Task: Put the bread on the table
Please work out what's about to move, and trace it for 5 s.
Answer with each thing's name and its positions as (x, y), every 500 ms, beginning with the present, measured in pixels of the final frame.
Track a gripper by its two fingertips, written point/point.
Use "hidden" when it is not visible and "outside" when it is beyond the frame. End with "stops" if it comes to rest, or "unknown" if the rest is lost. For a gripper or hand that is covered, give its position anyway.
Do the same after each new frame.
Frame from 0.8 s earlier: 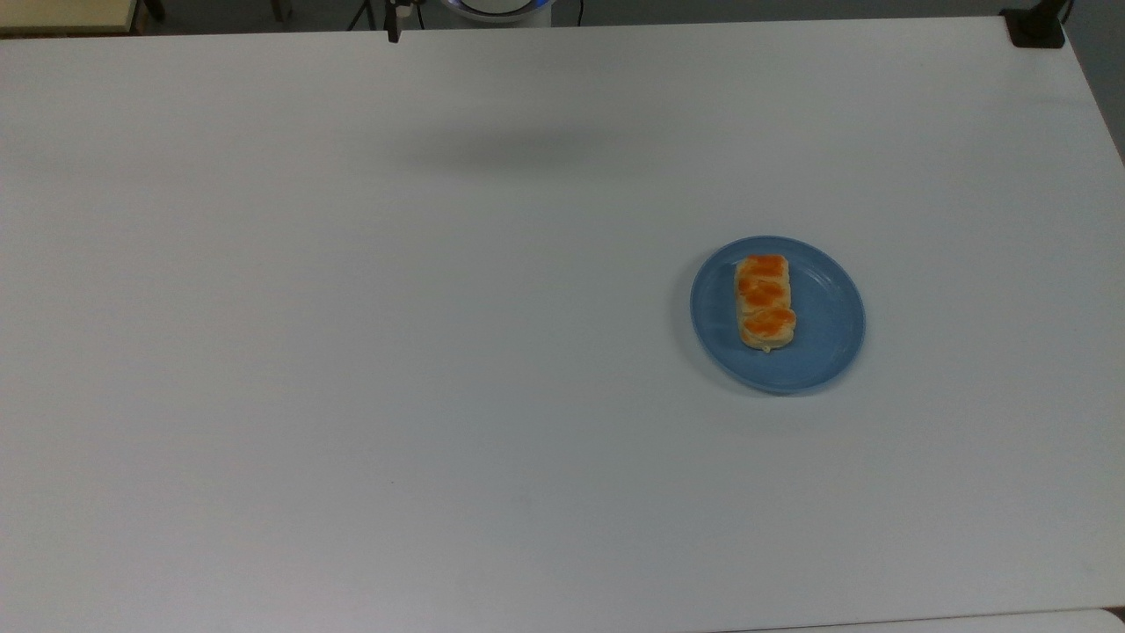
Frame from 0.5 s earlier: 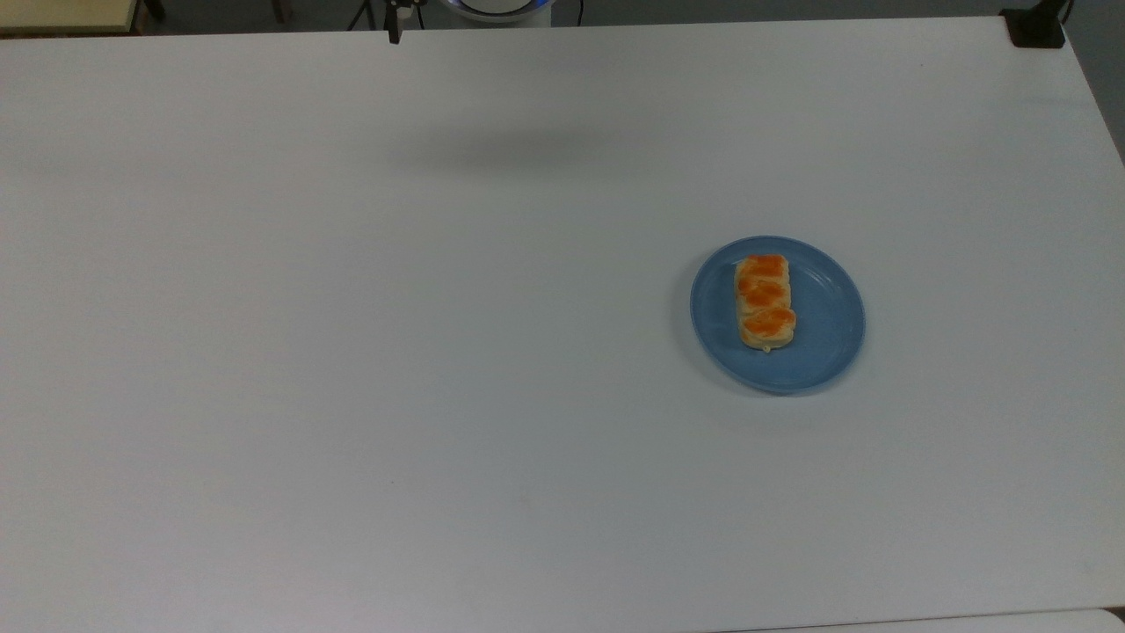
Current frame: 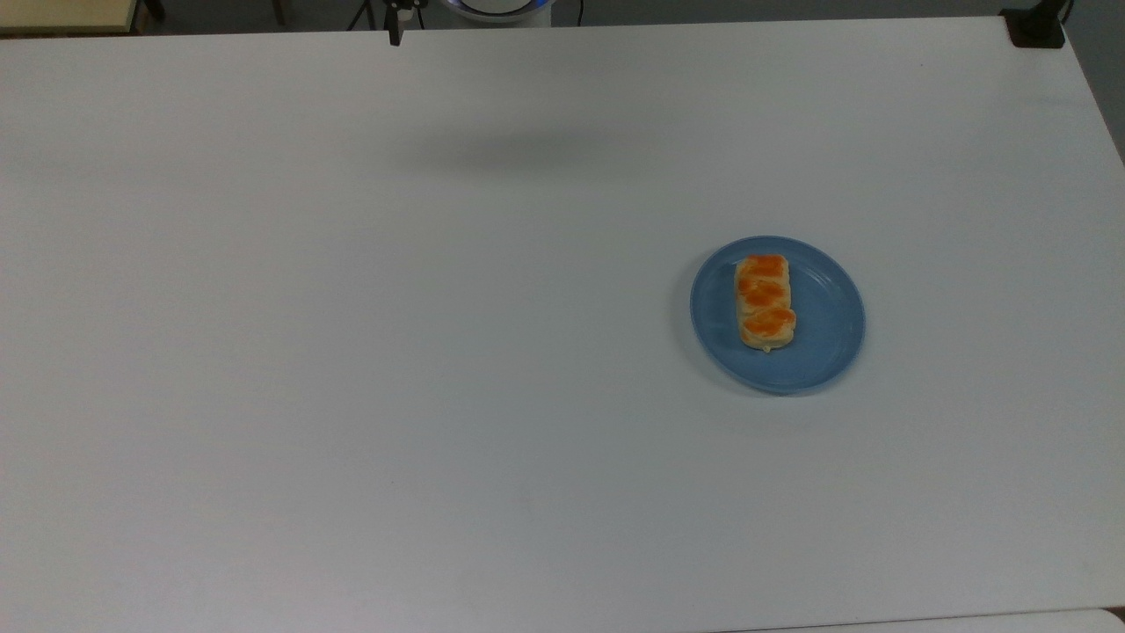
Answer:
golden bread roll: (765, 301) (765, 301) (765, 301) (765, 301) (765, 301) (765, 301) (765, 301) (765, 301) (777, 302) (688, 339) (584, 372)
black robot gripper: (281, 26)/(396, 44) (303, 45)/(416, 58) (336, 67)/(446, 76) (457, 126)/(563, 128) (609, 209)/(708, 210) (696, 266)/(787, 269) (736, 284)/(825, 287) (740, 293)/(824, 295) (750, 299)/(800, 301) (670, 329)/(709, 332) (570, 359)/(605, 362)

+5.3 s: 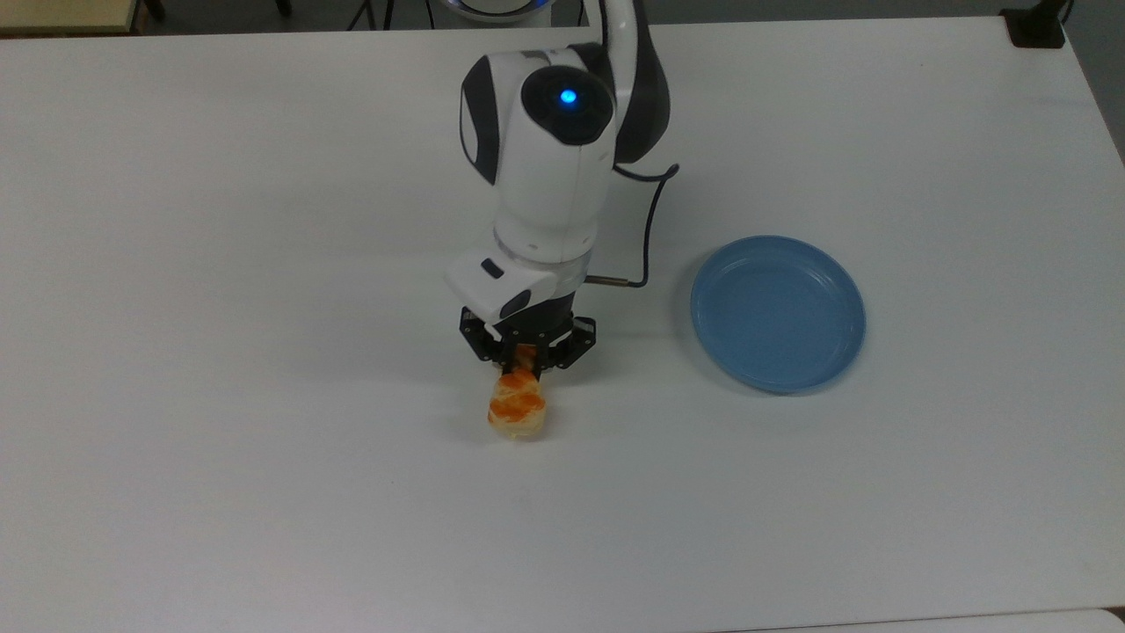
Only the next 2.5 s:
black robot gripper: (504, 375)/(538, 378) (481, 395)/(530, 400) (438, 321)/(524, 338) (396, 186)/(497, 212) (319, 32)/(428, 56) (279, 25)/(394, 40)

